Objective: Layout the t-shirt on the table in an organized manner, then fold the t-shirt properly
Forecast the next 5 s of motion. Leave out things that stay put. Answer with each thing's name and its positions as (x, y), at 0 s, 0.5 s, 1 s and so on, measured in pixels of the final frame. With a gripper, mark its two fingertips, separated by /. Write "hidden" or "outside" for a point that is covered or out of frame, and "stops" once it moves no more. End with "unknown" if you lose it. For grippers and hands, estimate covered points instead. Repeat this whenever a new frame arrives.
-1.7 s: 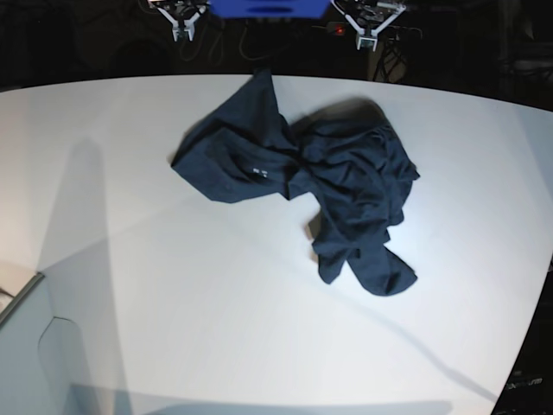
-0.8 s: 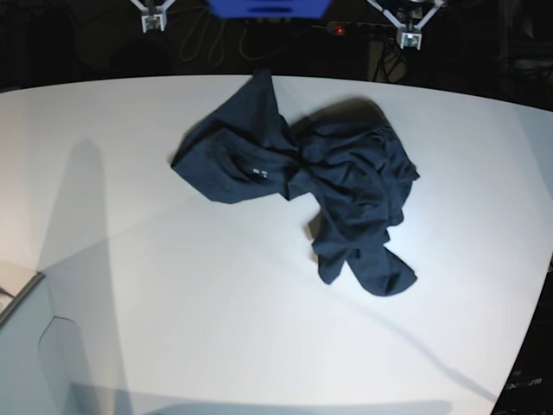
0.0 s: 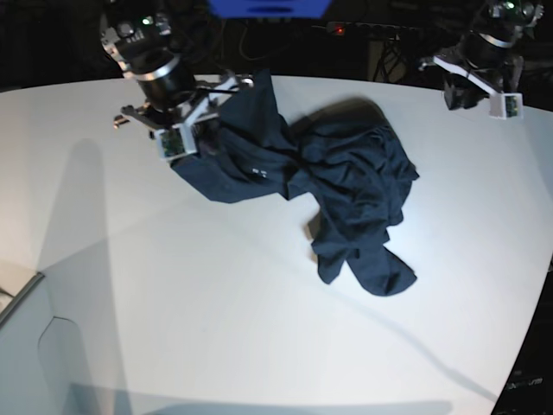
dark blue t-shirt: (318, 177) (318, 177) (305, 191) (273, 224) (241, 257) (221, 258) (212, 251) (215, 248) (216, 247) (233, 237) (253, 239)
robot's left gripper: (461, 103)/(449, 103) (499, 110)/(479, 115) (499, 111)/(478, 115) (501, 117)/(480, 122) (506, 161)/(485, 167) (487, 216)/(446, 232) (466, 182)/(429, 202) (427, 206)/(400, 218) (406, 229)/(378, 239) (415, 221)/(414, 222) (491, 215)/(490, 216)
robot's right gripper: (215, 147)/(201, 151) (334, 150)/(300, 172) (317, 166)/(287, 187) (252, 249)/(249, 250) (155, 375)/(152, 375) (111, 351)/(108, 351) (67, 341)/(65, 340) (72, 318)/(70, 317) (75, 294)/(73, 294) (74, 291)/(72, 290) (58, 309)/(55, 308)

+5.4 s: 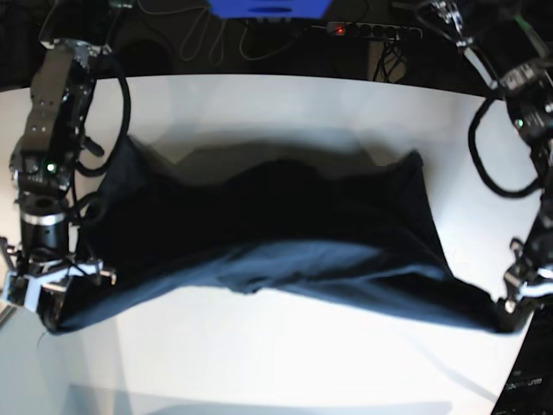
dark blue t-shirt: (270, 242) (264, 266) (261, 255) (261, 255) (261, 255) (261, 255) (261, 255) (264, 250) (269, 243) (273, 237) (273, 237)
robot's left gripper: (507, 322)/(506, 323) (476, 362)/(474, 367) (467, 287)/(449, 313) (432, 193)/(409, 213) (433, 177)/(411, 197) (425, 183)/(411, 198) (416, 187)/(415, 188) (418, 187)/(417, 188) (460, 196)/(459, 197) (464, 187)/(463, 188) (465, 188)/(464, 188)
robot's right gripper: (54, 323)/(51, 322) (66, 366)/(64, 365) (81, 335)/(51, 325) (92, 255)/(61, 248) (99, 223)/(66, 217) (103, 218)/(70, 212) (119, 187)/(88, 181) (130, 184)/(128, 184) (98, 192)/(97, 192) (142, 166)/(112, 162) (152, 159)/(121, 154)

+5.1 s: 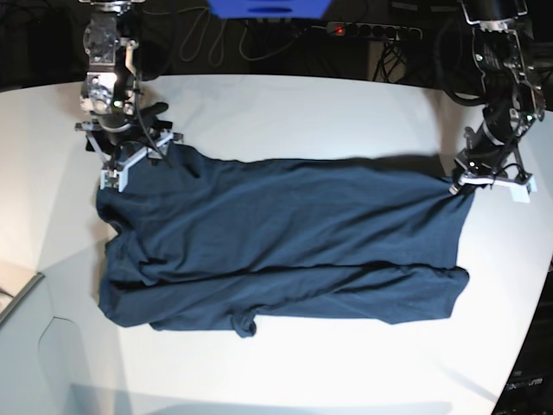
dark blue t-shirt: (273, 237) (268, 227) (265, 223) (273, 244) (283, 270) (264, 345) (249, 387) (262, 333) (281, 259) (279, 237) (292, 223)
robot's left gripper: (465, 188)/(464, 189) (465, 186)/(464, 186) (470, 191)/(469, 192) (470, 202)/(469, 203) (483, 270)/(482, 271) outside outside (495, 390)/(494, 391) (490, 214)/(489, 215) (481, 168)/(480, 169) (496, 132)/(496, 133)
robot's right gripper: (155, 158)/(123, 153) (138, 150)/(137, 150) (117, 170)/(116, 170) (119, 187)/(118, 187) (120, 258)/(119, 258) outside outside (77, 372)/(76, 372) (118, 209)/(117, 209) (131, 136)/(129, 136) (130, 121)/(129, 121)

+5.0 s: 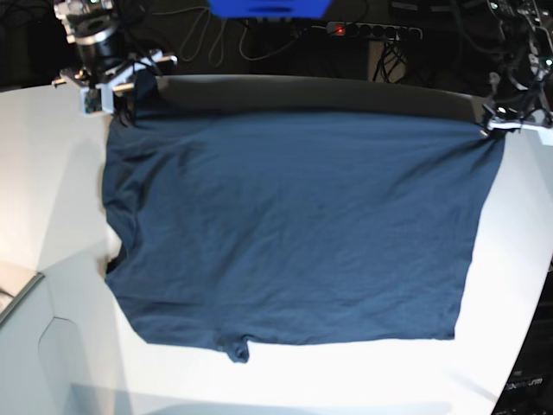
dark blue t-shirt: (292, 223) (296, 216) (292, 241) (290, 243) (290, 245) (290, 244) (289, 243) (289, 244) (289, 249) (288, 254) (291, 248)
robot's left gripper: (496, 132)/(496, 133) (508, 132)/(507, 133) (501, 197)/(501, 198) (494, 222)/(494, 223) (483, 226)/(482, 228) (498, 195)/(486, 213) (495, 177)/(483, 196) (485, 186)/(484, 187) (487, 185)/(486, 186) (501, 206)/(500, 207) (503, 207)/(502, 208)
robot's right gripper: (130, 121)/(129, 121) (129, 119)/(128, 120) (132, 191)/(131, 191) (140, 217)/(139, 217) (144, 234)/(141, 235) (129, 223)/(109, 224) (122, 183)/(88, 185) (138, 160)/(107, 163) (122, 168)/(114, 170) (98, 178)/(96, 178) (94, 210)/(92, 211)

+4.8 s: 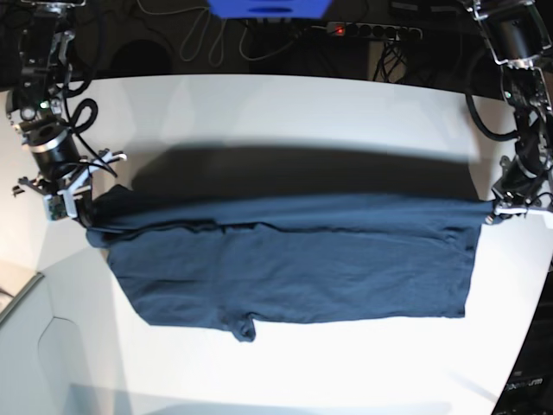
dark blue t-shirt: (288, 258) (296, 232) (294, 212) (291, 200) (290, 192) (289, 186) stops
robot's left gripper: (504, 213)/(503, 214) (514, 186)/(513, 187) (503, 150)/(502, 151) (504, 136)/(503, 137) (503, 131)/(502, 132) (515, 131)/(502, 146) (536, 154)/(522, 172) stops
robot's right gripper: (90, 220)/(89, 220) (99, 179)/(97, 180) (111, 129)/(109, 129) (112, 95)/(110, 95) (115, 88)/(113, 88) (120, 86)/(102, 90) (97, 141)/(74, 144) (160, 173)/(136, 181) (198, 184)/(170, 196) (198, 194)/(171, 205) (205, 193)/(184, 202)

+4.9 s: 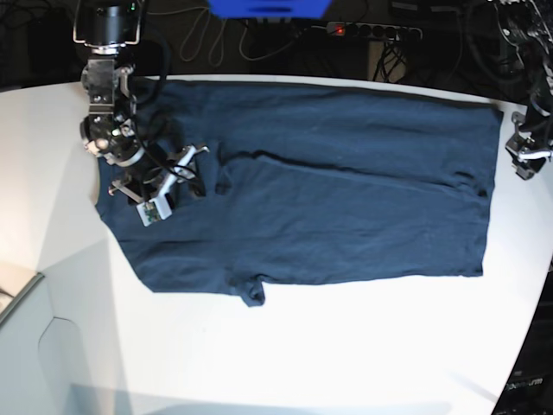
dark blue t-shirt: (289, 185) (289, 186) (292, 198) (292, 200) (292, 200) (292, 200) (291, 198) (290, 195) (287, 189) (284, 182) (283, 180)
robot's left gripper: (538, 155)/(524, 174) (538, 156)/(524, 174) (538, 156)/(524, 174) (538, 156)/(524, 174) (532, 140)/(518, 158) (495, 121)/(481, 138) (497, 115)/(482, 130) (514, 118)/(507, 125) (519, 115)/(512, 123) (529, 119)/(523, 127) (544, 149)/(536, 156)
robot's right gripper: (201, 194)/(175, 204) (197, 201)/(195, 202) (191, 233)/(189, 234) (194, 235)/(193, 236) (200, 241)/(170, 256) (151, 186)/(123, 195) (128, 173)/(100, 180) (133, 134)/(105, 140) (134, 118)/(106, 125) (132, 97)/(105, 105) (108, 143)/(79, 148)

